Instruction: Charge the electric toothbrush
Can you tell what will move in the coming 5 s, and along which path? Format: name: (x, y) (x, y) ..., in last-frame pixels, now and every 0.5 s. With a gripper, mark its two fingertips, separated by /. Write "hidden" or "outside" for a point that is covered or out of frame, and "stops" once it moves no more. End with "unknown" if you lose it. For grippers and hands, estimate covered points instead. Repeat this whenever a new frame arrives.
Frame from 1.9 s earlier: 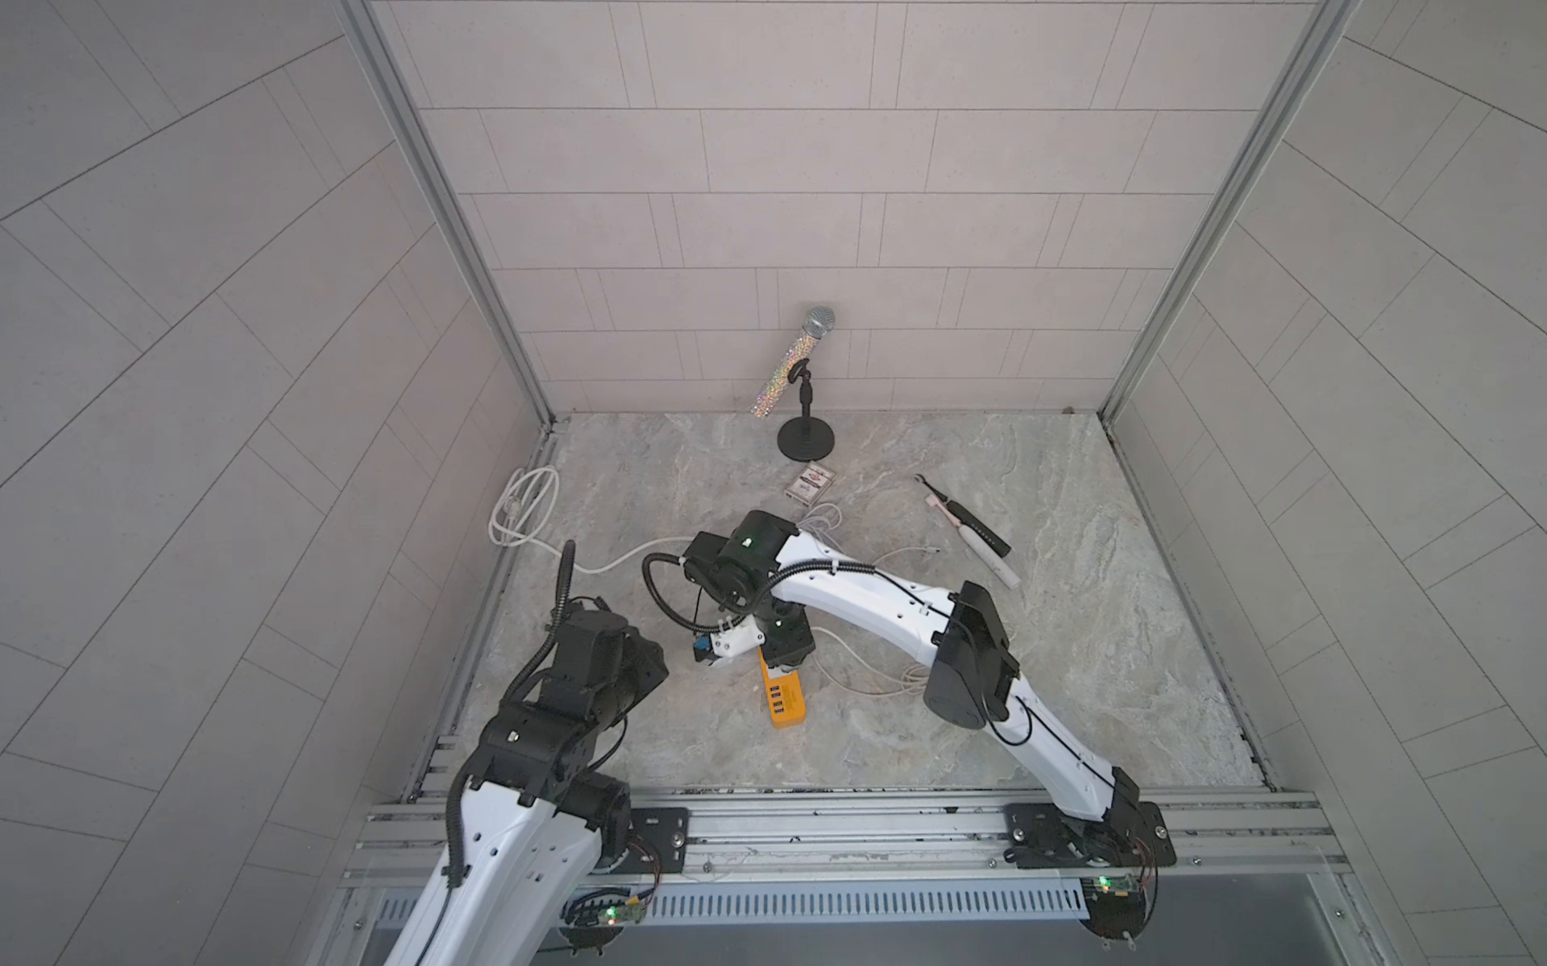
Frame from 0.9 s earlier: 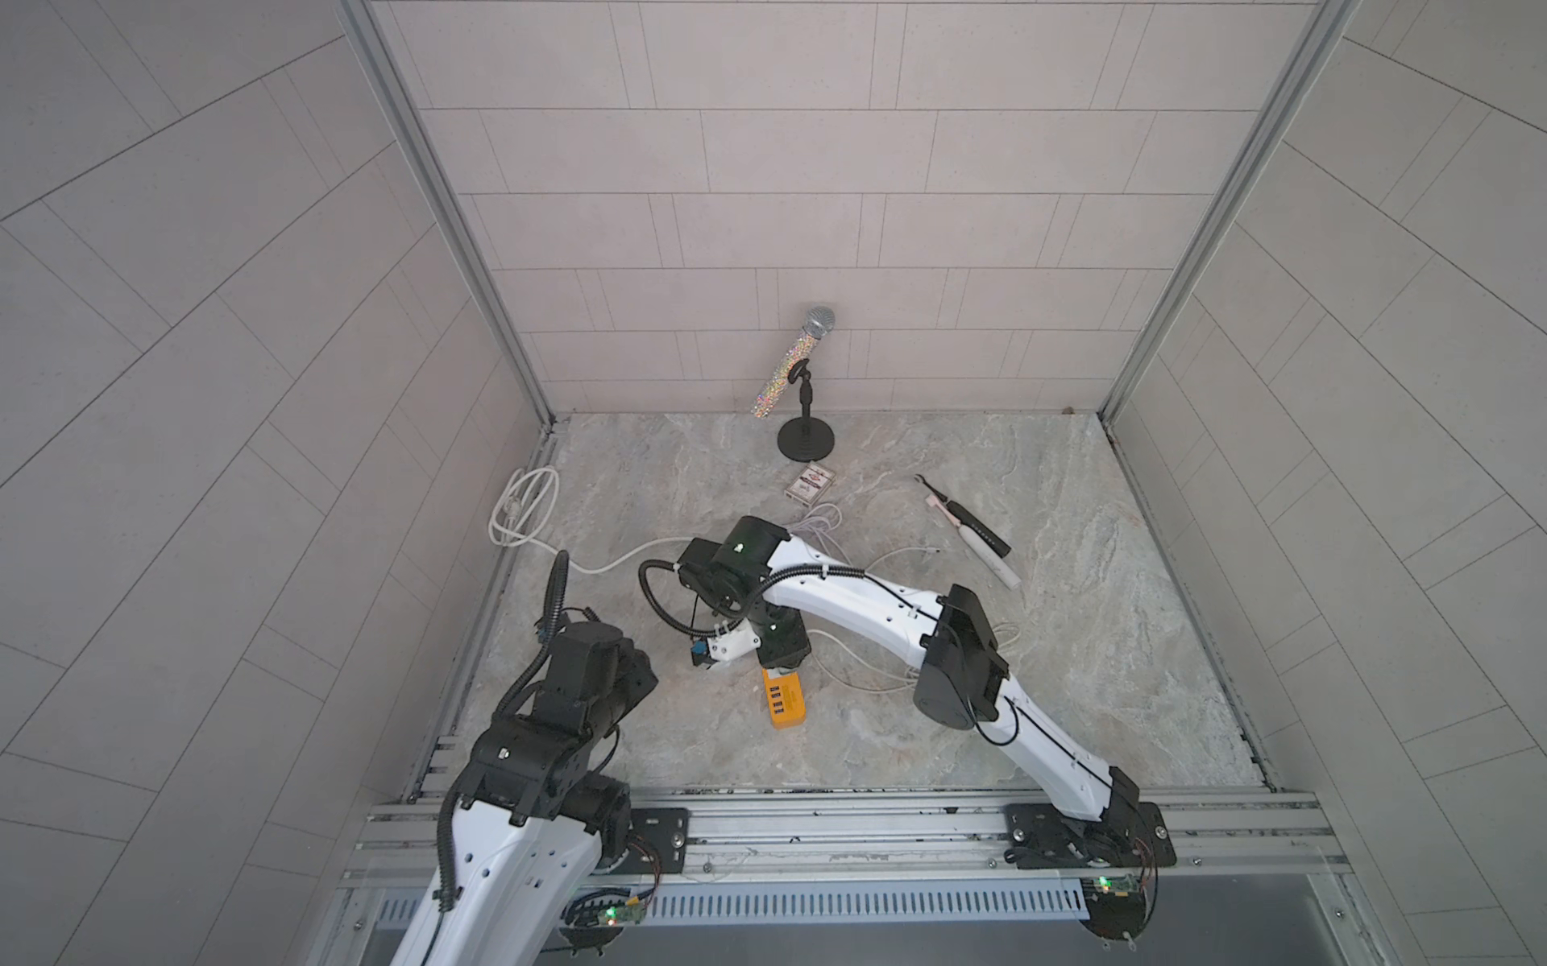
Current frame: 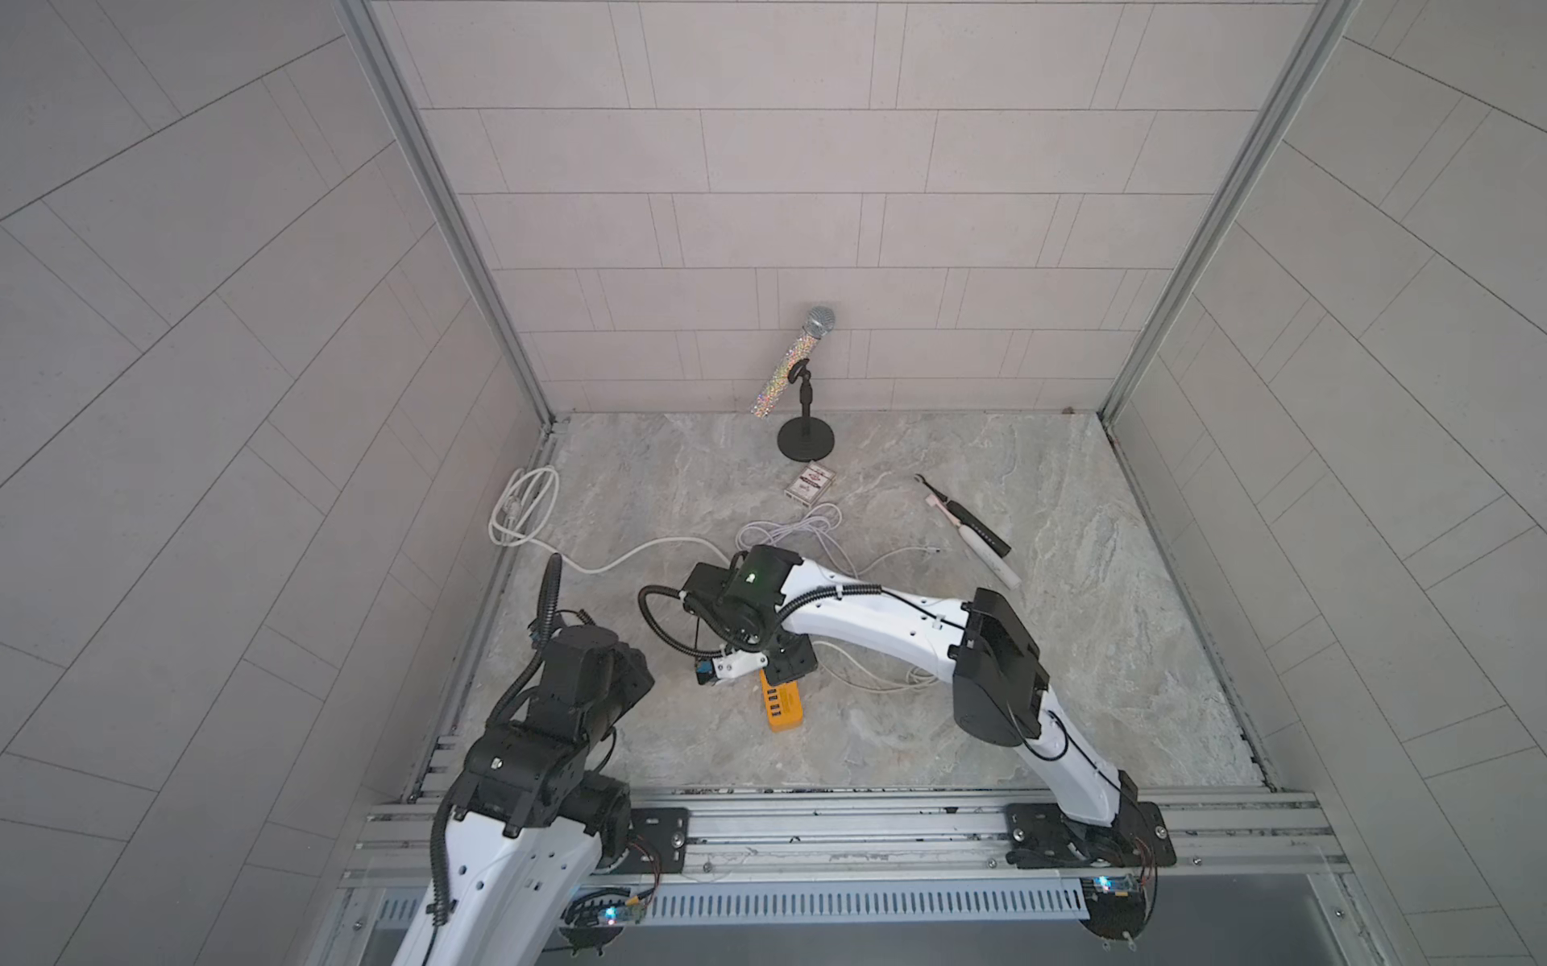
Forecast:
left gripper: (641, 654)/(653, 681) (637, 650)/(650, 675) (633, 645)/(648, 669) (633, 638)/(648, 664) (628, 618)/(642, 645) (673, 569)/(688, 597) (769, 559)/(776, 590) (771, 596)/(777, 626) (742, 606)/(750, 631) stops
right gripper: (783, 671)/(778, 650) (780, 673)/(775, 652) (776, 674)/(771, 654) (774, 679)/(769, 651) (777, 700)/(770, 670) (890, 657)/(875, 620) (963, 624)/(948, 582) (877, 648)/(862, 613) (829, 683)/(810, 651) (823, 697)/(806, 670) (826, 700)/(812, 680)

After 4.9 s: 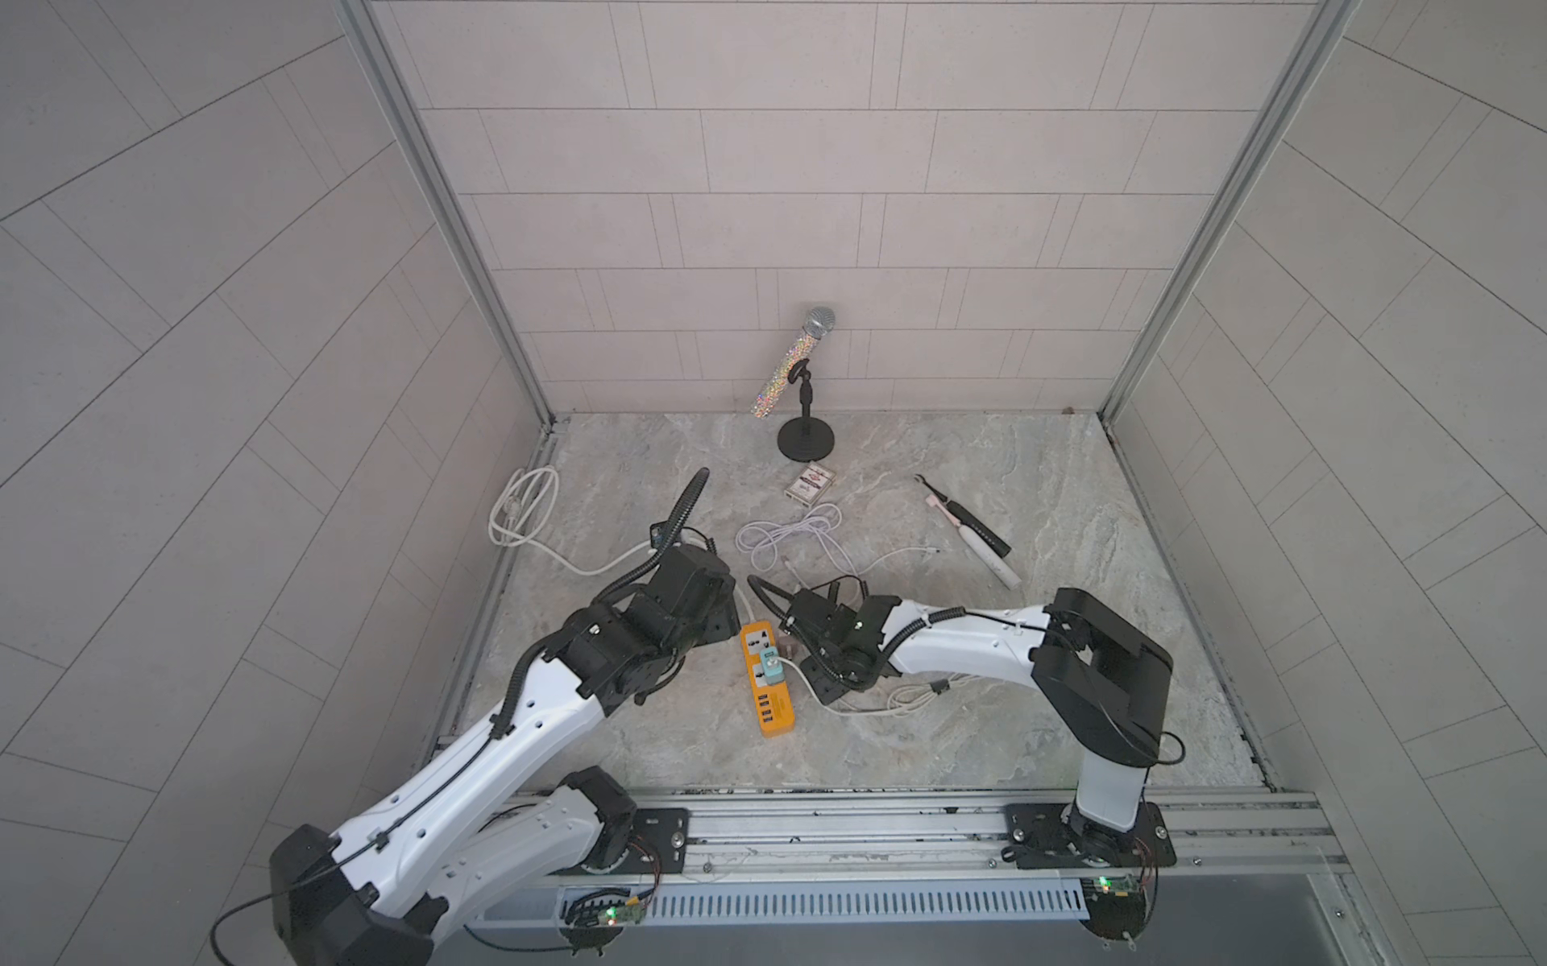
bundled white charging cable: (916, 686) (928, 700) (948, 715) (950, 703) (952, 691) (950, 683) stops
left gripper: (732, 611)/(740, 630) (732, 611)/(740, 630) (769, 580)/(776, 604) (833, 571)/(838, 587) (897, 563)/(899, 570) (895, 561)/(897, 569) (911, 563)/(911, 571) (936, 571)/(937, 578) (945, 572)/(948, 580) (943, 577)/(945, 584) (948, 573)/(966, 590)
right gripper: (824, 700)/(810, 679) (832, 700)/(822, 683) (868, 669)/(858, 647) (882, 658)/(870, 627) (897, 647)/(882, 606) (916, 631)/(898, 595) (952, 582)/(935, 554) (980, 533)/(968, 509) (972, 531)/(964, 514) (974, 536)/(967, 519) (966, 542)/(957, 529)

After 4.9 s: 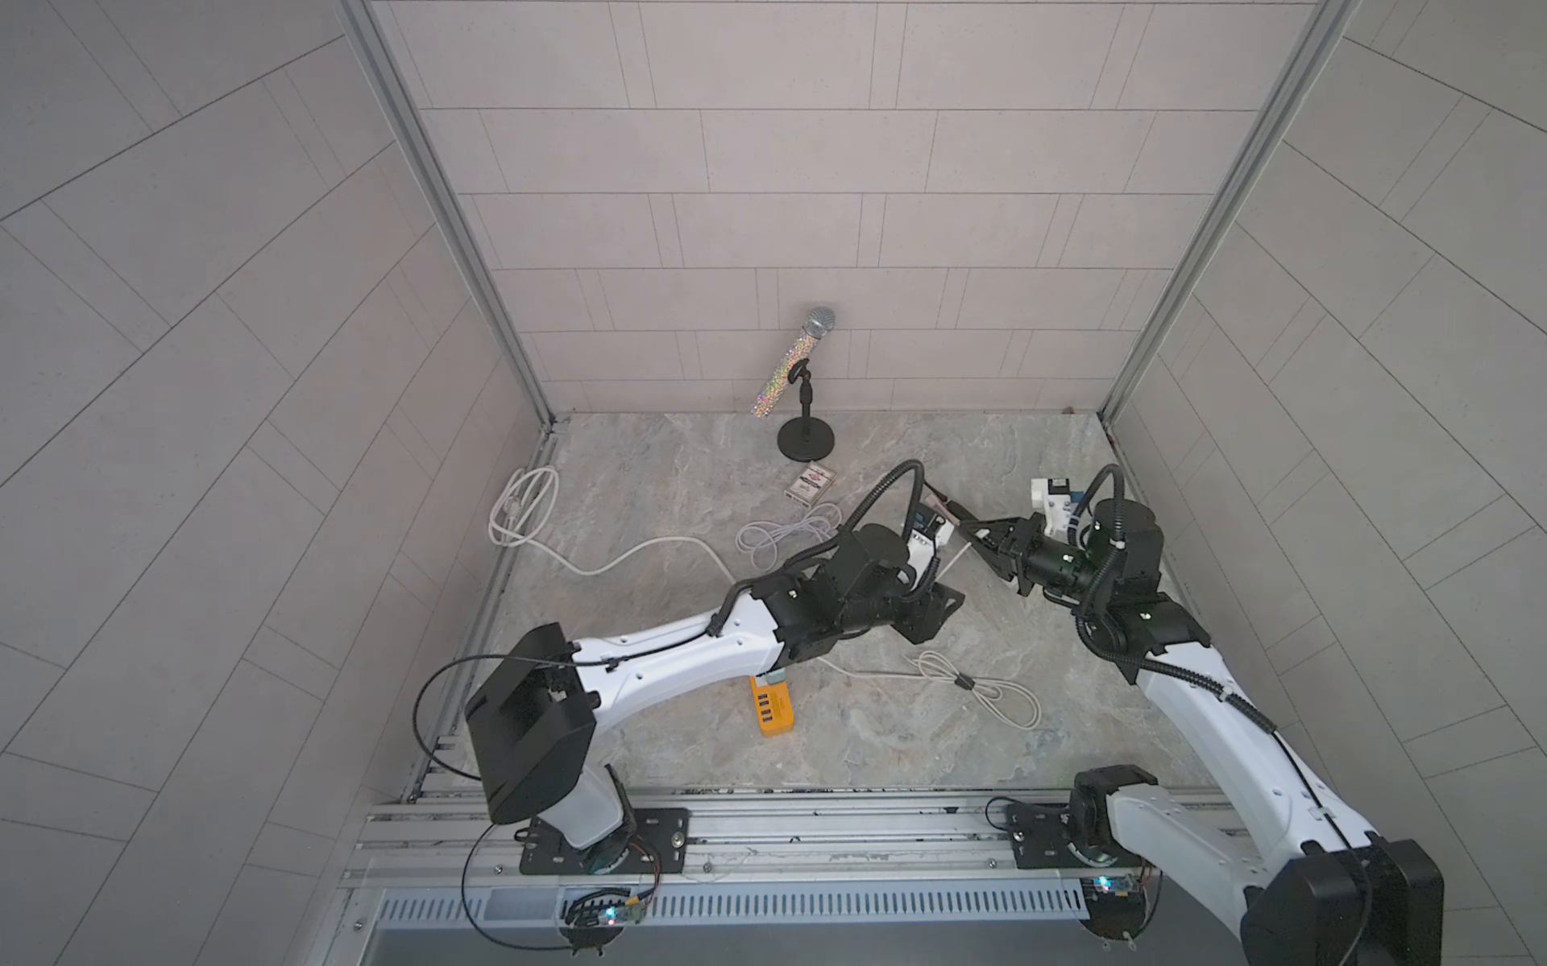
left gripper: (945, 580)/(964, 599) (957, 563)/(973, 577) (968, 566)/(979, 577) (968, 568)/(974, 577) (959, 571)/(964, 578) (957, 572)/(962, 579) (957, 579)/(973, 593) (964, 564)/(972, 572) (951, 576)/(956, 583) (928, 599)/(933, 604) (926, 597)/(931, 604)

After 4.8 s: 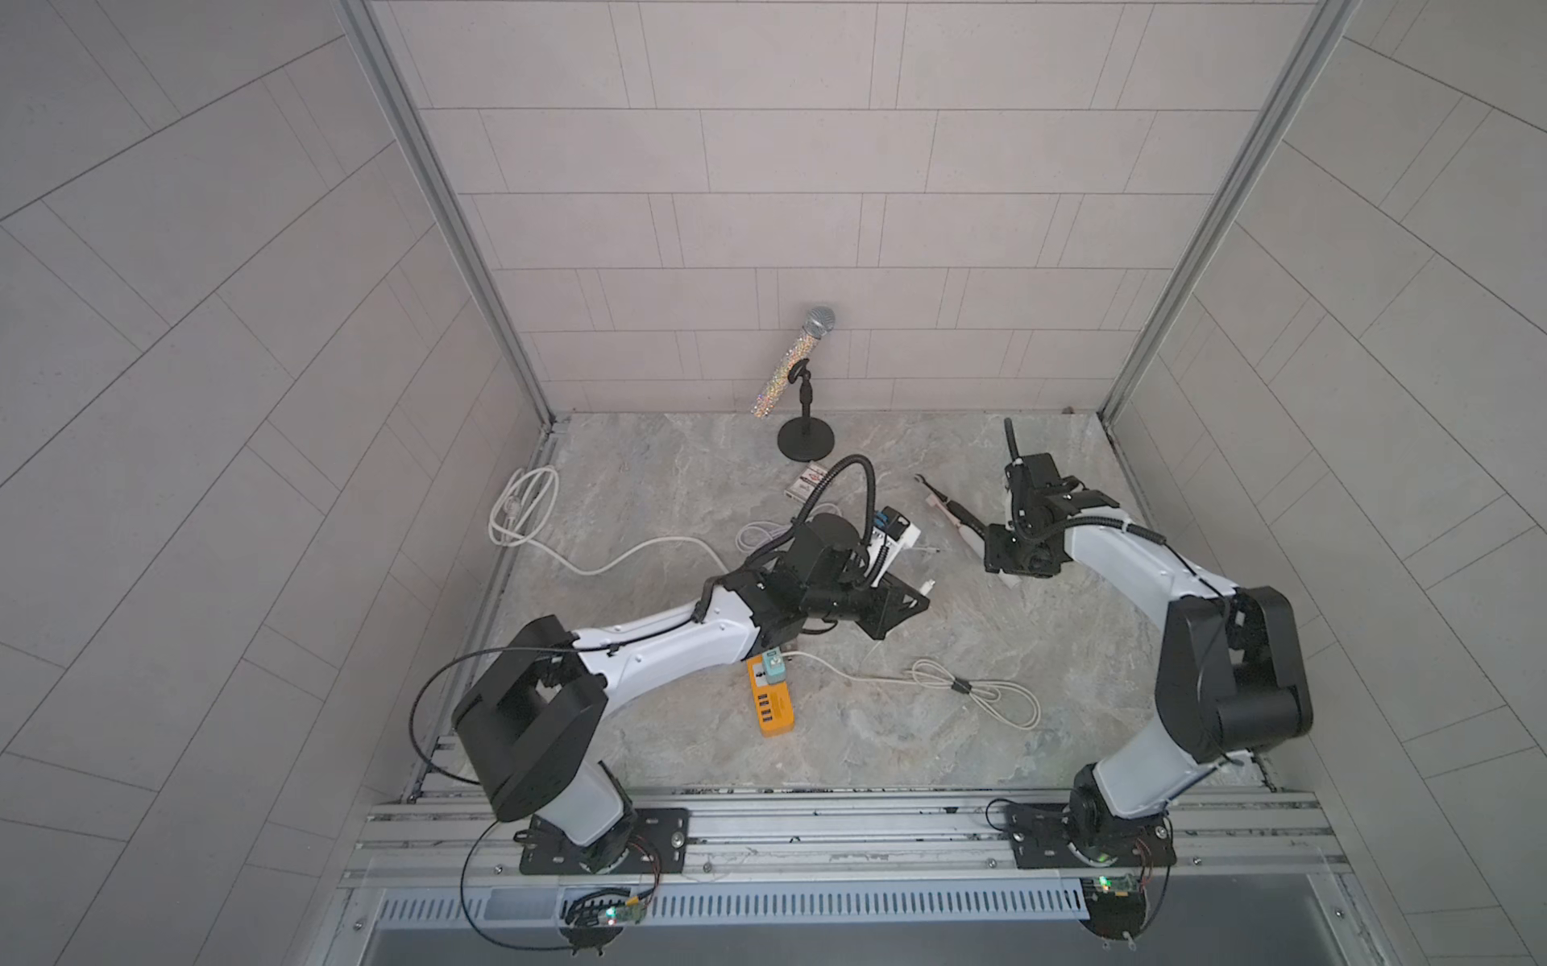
white electric toothbrush with pink head: (979, 548) (979, 548) (978, 543) (973, 531) (983, 488) (982, 469) (979, 468) (976, 479) (974, 490) stops
left gripper: (926, 597)/(931, 604) (926, 597)/(931, 604) (925, 593)/(929, 598) (920, 588)/(922, 595) (950, 610)/(952, 619) (963, 604)/(965, 614) (954, 593)/(956, 601) (949, 590)/(952, 597) stops
right gripper: (986, 570)/(986, 534) (976, 560)/(982, 528) (969, 552)/(987, 545) (965, 547)/(980, 540) (970, 513)/(967, 502) (972, 491)/(964, 477) (971, 490)/(962, 476) (968, 501)/(959, 488) (964, 512)/(957, 500) stops

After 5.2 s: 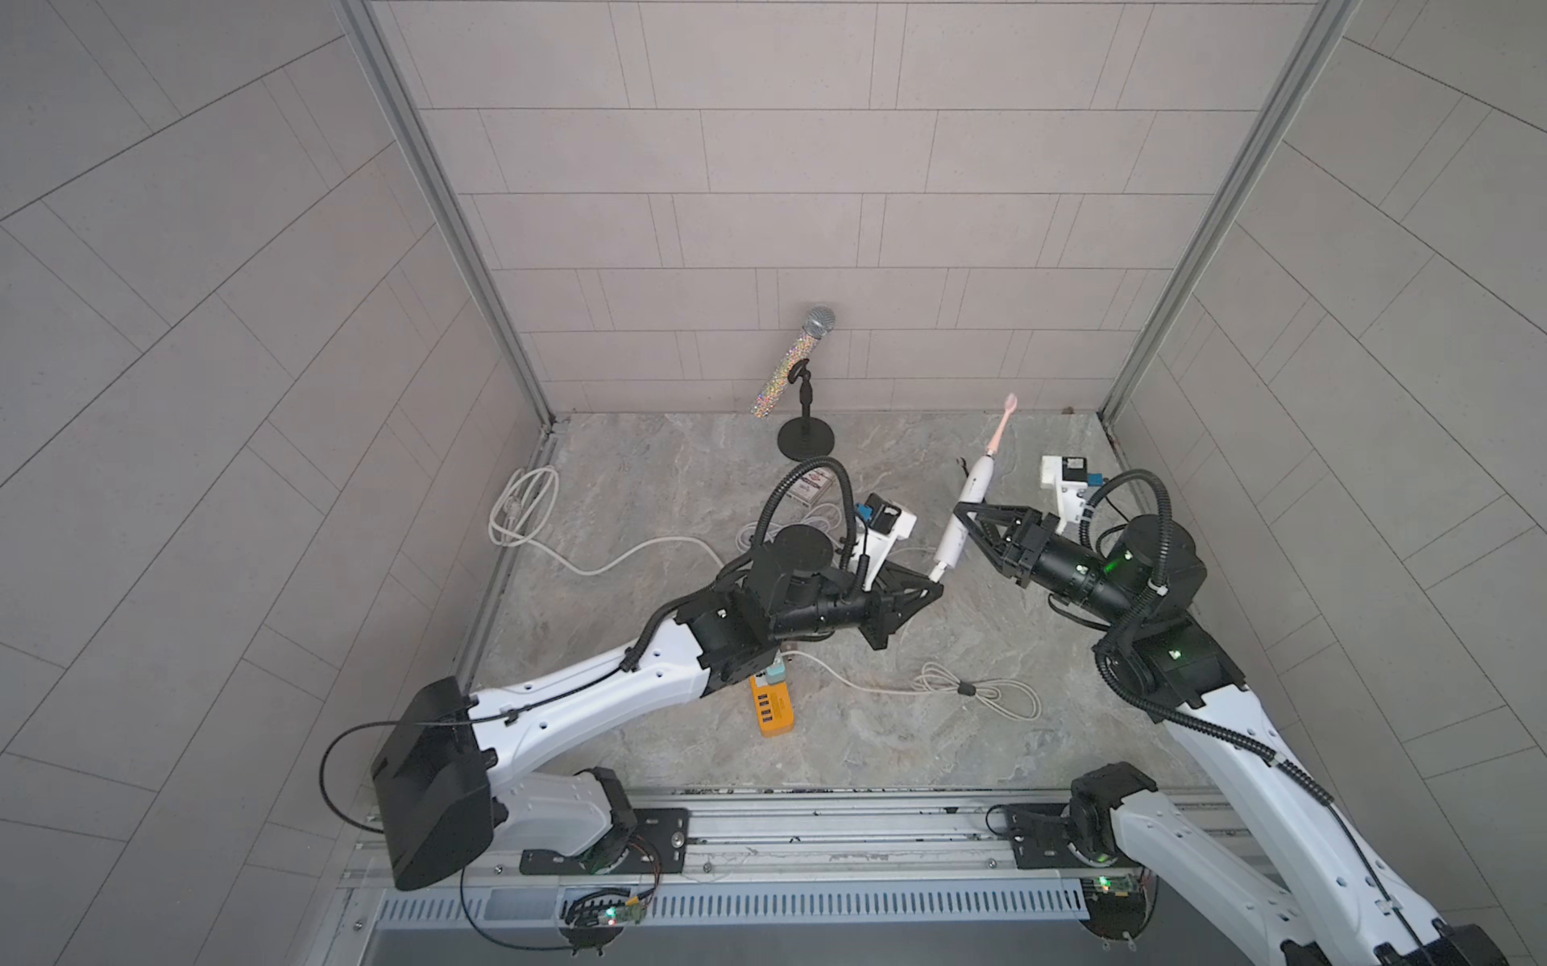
white electric toothbrush with pink head: (972, 493) (975, 492) (978, 488) (975, 490) (981, 488) (993, 491) (1011, 492) (1034, 505) (1077, 569) (1112, 620) (1107, 615)
left gripper: (940, 584)/(943, 592) (941, 582)/(943, 589) (944, 580)/(947, 587) (950, 581)/(953, 588) (952, 577)/(955, 585) (936, 566)/(944, 577) (906, 544)/(928, 564) (878, 531)/(911, 555) (855, 553)/(883, 565) (835, 569)/(859, 571) (825, 565)/(849, 567)
right gripper: (962, 517)/(952, 505) (964, 514)/(955, 502) (964, 515)/(957, 501) (965, 516)/(956, 504) (969, 515)/(964, 500) (977, 517)/(970, 502) (997, 517)/(990, 502) (1019, 529)/(1011, 514) (1049, 588)/(1040, 572) (1073, 636)/(1063, 618) (1073, 634)/(1062, 612)

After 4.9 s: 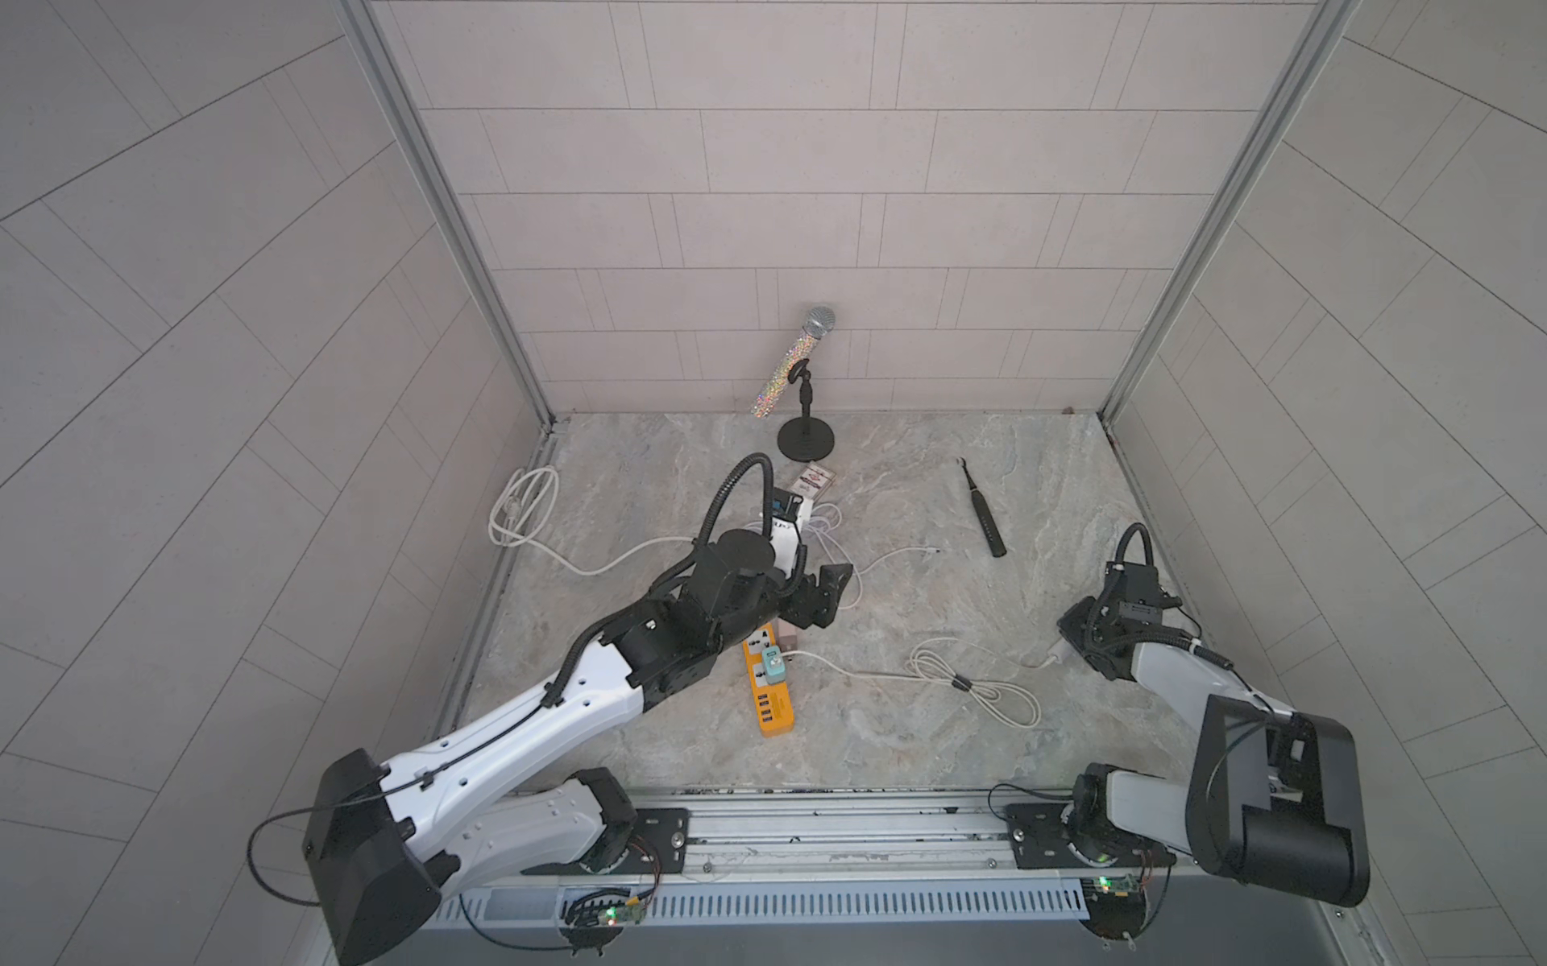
left gripper: (829, 565)/(853, 568) (810, 563)/(834, 565) (763, 561)/(786, 561) (735, 560)/(757, 560) (728, 562)/(750, 562) (728, 563)/(748, 563) (725, 561)/(745, 563) (718, 559)/(739, 561) (714, 558)/(735, 560) (749, 545)/(773, 559) (812, 529)/(834, 548)
right gripper: (1071, 640)/(1061, 618) (1080, 611)/(1066, 589) (919, 589)/(907, 561) (829, 608)/(811, 584) (803, 604)/(786, 580) (801, 605)/(782, 578) (801, 609)/(782, 581) (797, 607)/(781, 585) (808, 613)/(795, 597) (843, 612)/(831, 599) (870, 618)/(858, 606)

